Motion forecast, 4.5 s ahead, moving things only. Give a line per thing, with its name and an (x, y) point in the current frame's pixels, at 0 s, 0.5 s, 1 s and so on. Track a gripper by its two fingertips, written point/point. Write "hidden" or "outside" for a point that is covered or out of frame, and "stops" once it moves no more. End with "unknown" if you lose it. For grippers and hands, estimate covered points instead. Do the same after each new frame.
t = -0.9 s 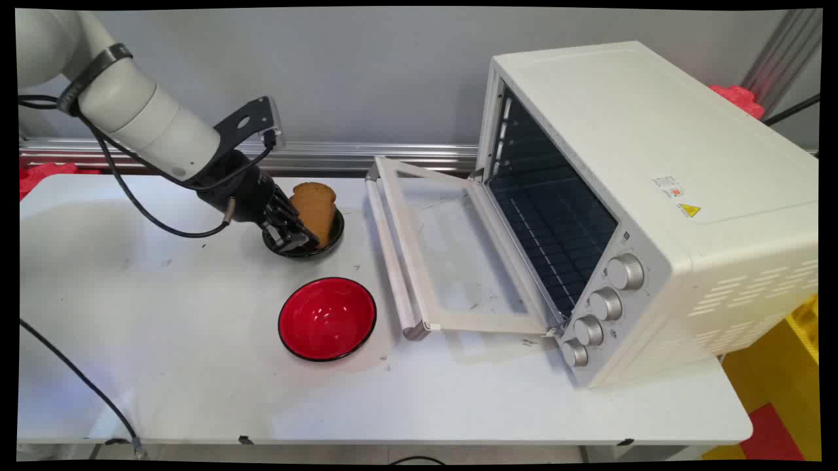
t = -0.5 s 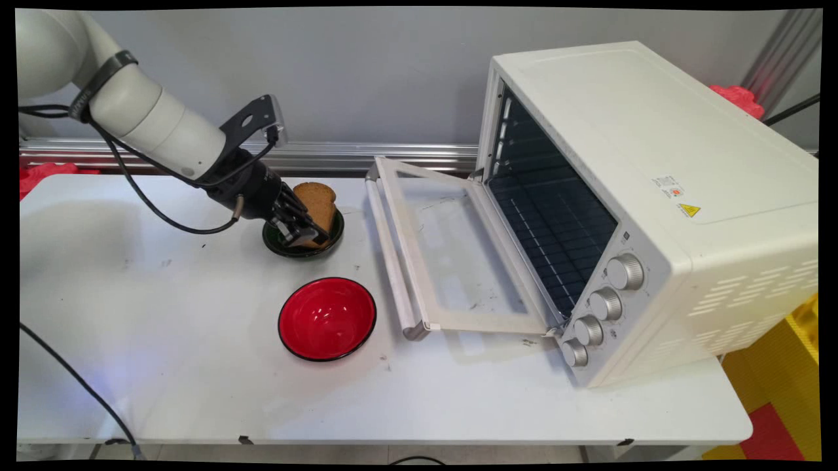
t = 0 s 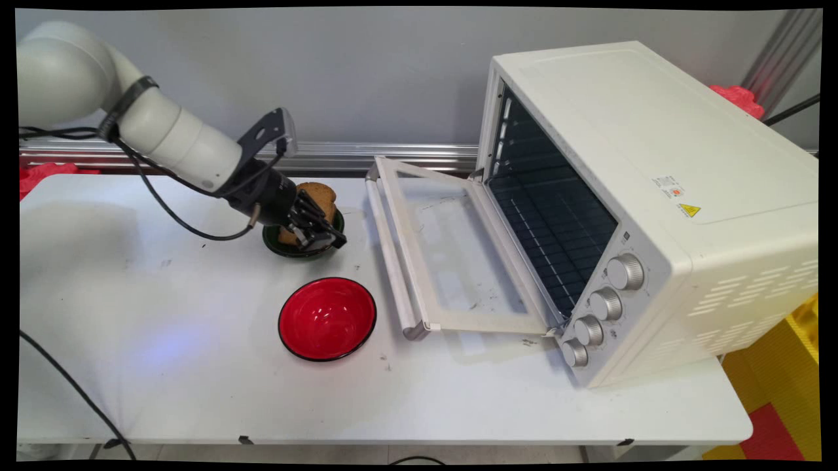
white oven door with glass window: (452, 249) (452, 249) (452, 249) (452, 249) (453, 247) (457, 243) (462, 237) (468, 230) (476, 223) (483, 217)
black robot gripper: (308, 249)/(343, 242) (323, 258)/(359, 251) (338, 265)/(372, 257) (348, 267)/(383, 259) (355, 263)/(391, 255) (363, 255)/(399, 245) (372, 243)/(409, 232) (381, 231)/(418, 219) (395, 221)/(433, 207) (409, 213)/(446, 199)

